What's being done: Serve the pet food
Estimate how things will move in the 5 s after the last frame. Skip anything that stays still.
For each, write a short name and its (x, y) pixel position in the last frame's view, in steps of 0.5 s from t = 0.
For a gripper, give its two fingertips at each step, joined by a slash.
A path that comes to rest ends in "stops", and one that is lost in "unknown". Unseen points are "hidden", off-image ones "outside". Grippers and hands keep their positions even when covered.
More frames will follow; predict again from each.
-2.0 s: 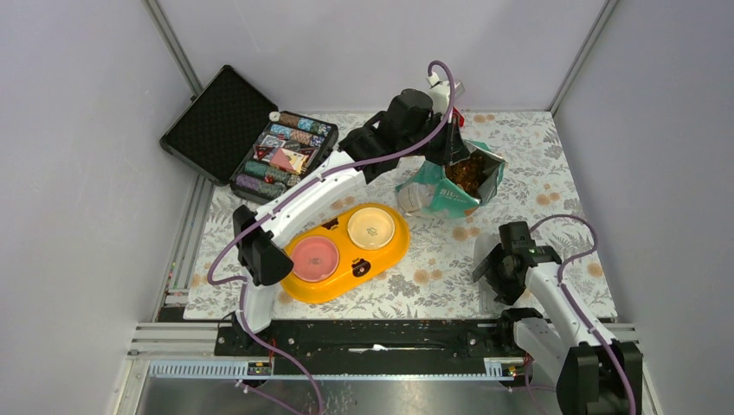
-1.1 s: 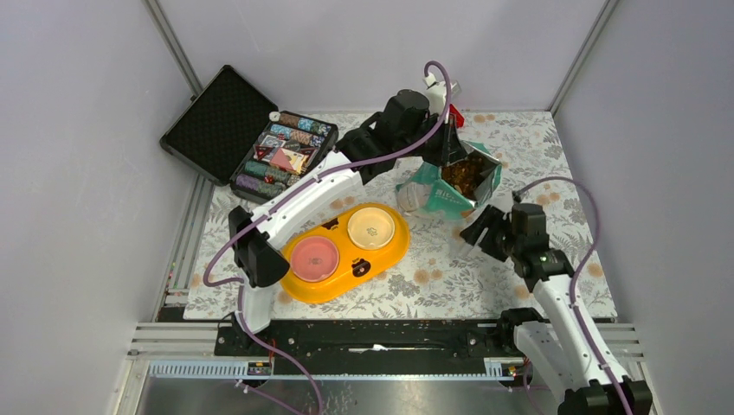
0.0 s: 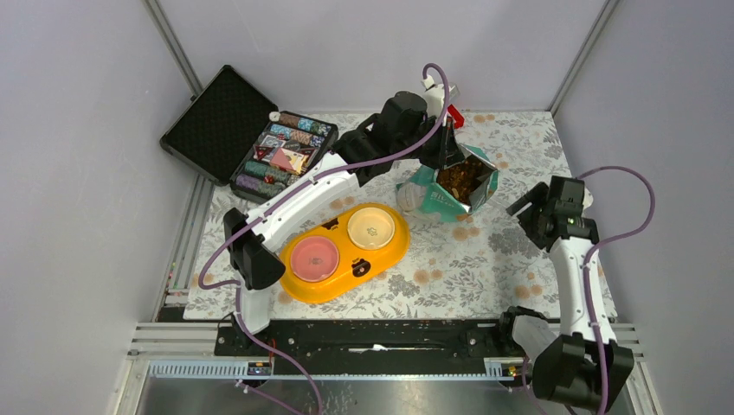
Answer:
clear plastic scoop: (506, 240) (510, 235) (510, 229) (506, 222) (502, 219) (481, 254) (457, 287) (451, 287) (445, 283) (434, 285) (430, 295)
robot's left gripper: (462, 157)/(463, 157) (462, 158)/(463, 158) (460, 157)/(461, 157) (456, 156)/(457, 156) (452, 152)/(452, 152) (448, 147)/(448, 147) stops
robot's right gripper: (510, 212)/(527, 232) (510, 198)/(524, 220) (509, 191)/(516, 212) (503, 202)/(507, 219) (505, 214)/(508, 220) (460, 247)/(470, 266) (474, 258)/(488, 279) (475, 274)/(493, 299) (454, 257)/(462, 284) (445, 230)/(462, 251) (452, 281)/(475, 300)

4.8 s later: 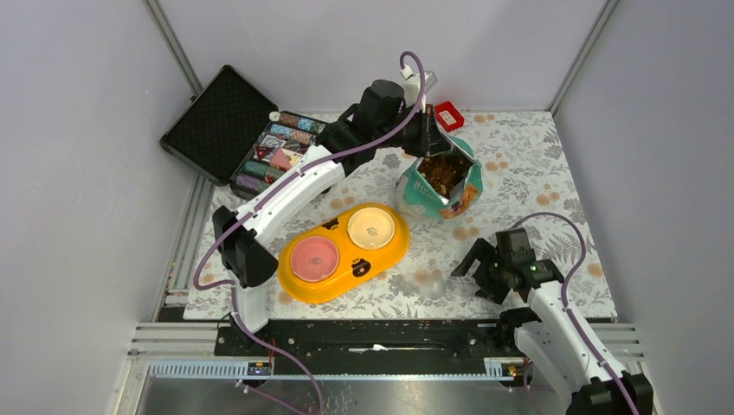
clear plastic scoop: (427, 287) (437, 314) (445, 326) (455, 304) (469, 270) (473, 258) (472, 257) (464, 256) (455, 252) (448, 245) (447, 244)
robot's left gripper: (448, 146)/(448, 146) (448, 146)/(449, 146) (448, 146)/(449, 147) (448, 147)/(449, 147) (448, 147)/(449, 147) (448, 146)/(448, 146) (444, 142)/(444, 142) (442, 140)/(442, 140) (441, 139)/(441, 139) (440, 138)/(441, 138) (438, 123)/(439, 123)
robot's right gripper: (453, 274)/(476, 292) (453, 290)/(476, 308) (450, 290)/(472, 310) (458, 236)/(479, 258) (502, 206)/(518, 232) (467, 248)/(467, 248) (474, 235)/(488, 251) (483, 253)/(497, 267) (463, 237)/(470, 253) (470, 228)/(482, 243) (483, 224)/(505, 222)

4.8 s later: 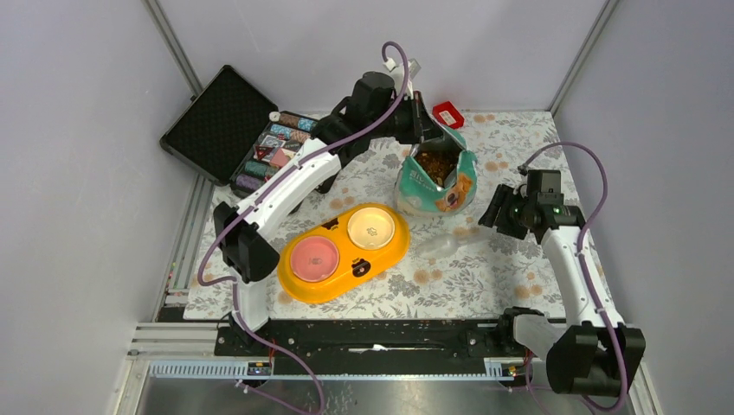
teal pet food bag: (436, 173) (433, 167) (431, 160) (421, 151) (412, 142) stops
robot's left gripper: (440, 132)/(440, 132) (438, 115)/(438, 115) (428, 108)/(429, 108) (404, 96)/(404, 96) (400, 96)/(400, 95) (399, 96)/(400, 96) (399, 97)/(399, 96) (398, 98)/(399, 98) stops
robot's right gripper: (480, 222)/(497, 229) (480, 225)/(496, 217) (467, 243)/(481, 227) (463, 248)/(474, 231) (465, 248)/(476, 231) (463, 246)/(465, 242) (456, 238)/(469, 229) (449, 232)/(465, 238) (455, 240)/(474, 255) (443, 219)/(466, 236) (440, 229)/(464, 243)

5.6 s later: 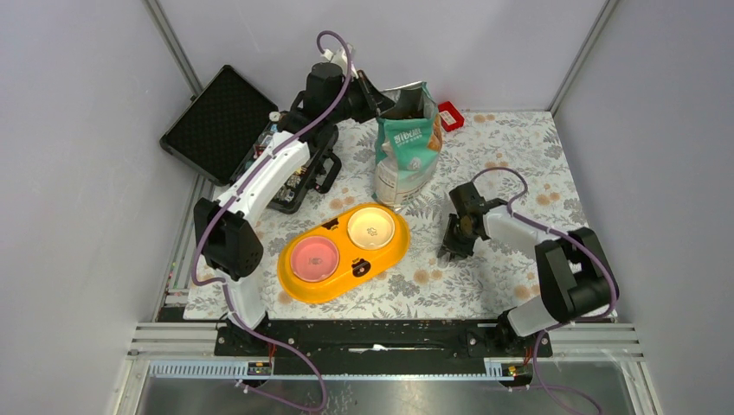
clear plastic scoop: (443, 229) (417, 228) (407, 229) (410, 242) (413, 246) (423, 247) (425, 245) (423, 250) (421, 255) (421, 256) (418, 261)
robot's right gripper: (441, 256)/(447, 258) (408, 263)/(411, 266) (403, 256)/(403, 261) (406, 270)/(407, 275) (412, 267)/(413, 273) (415, 269)/(415, 282) (415, 261)/(416, 282) (421, 258)/(434, 279) (442, 272)/(469, 288) (427, 280)/(458, 281) (417, 278)/(431, 275)

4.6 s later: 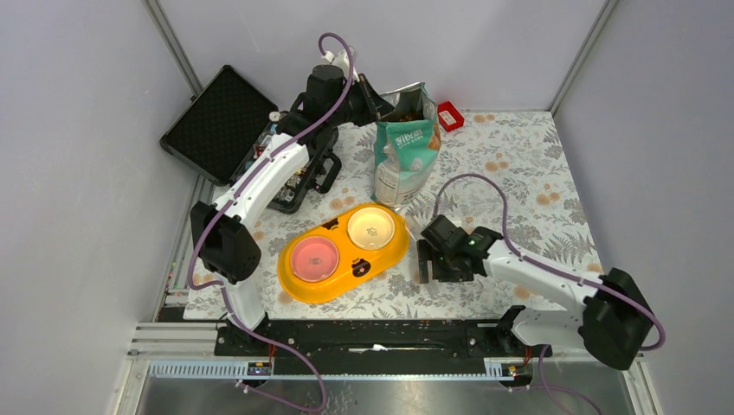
clear plastic scoop: (420, 257) (417, 263) (413, 269) (411, 275) (418, 276) (415, 278) stops
robot's right gripper: (424, 280)/(452, 279) (416, 275)/(425, 274) (407, 280)/(412, 281) (400, 296)/(411, 300) (417, 281)/(442, 285) (424, 273)/(456, 271) (407, 288)/(441, 285) (400, 283)/(433, 285) (403, 284)/(421, 287) (405, 287)/(423, 290) (410, 291)/(419, 293)

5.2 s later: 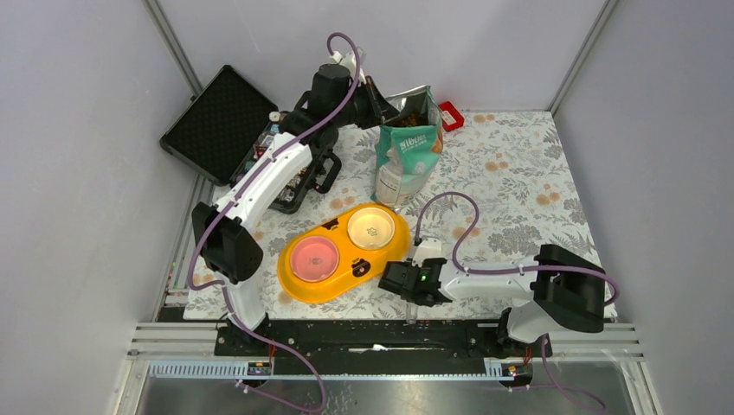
teal pet food bag: (408, 146) (408, 146) (408, 146) (408, 147) (408, 148) (408, 148) (408, 149) (409, 150) (415, 157) (428, 177) (436, 193)
clear plastic scoop: (414, 281) (441, 291) (441, 275) (440, 258) (439, 241) (438, 233) (440, 233) (446, 231) (479, 222) (486, 219) (471, 237)
robot's left gripper: (399, 114)/(399, 114) (399, 114)/(400, 114) (400, 113)/(400, 113) (399, 116)/(399, 116) (397, 118)/(398, 117) (397, 118)/(397, 118) (396, 120)/(397, 119) (396, 120)/(397, 120) (404, 126)/(404, 126) (437, 153)/(437, 153) (445, 167)/(445, 167)
robot's right gripper: (410, 291)/(419, 293) (433, 301)/(442, 301) (452, 264)/(460, 264) (434, 251)/(452, 252) (430, 240)/(452, 246) (424, 247)/(448, 255) (438, 254)/(446, 257) (444, 258)/(452, 260) (474, 247)/(484, 246) (489, 241)/(498, 238) (469, 263)/(479, 263)

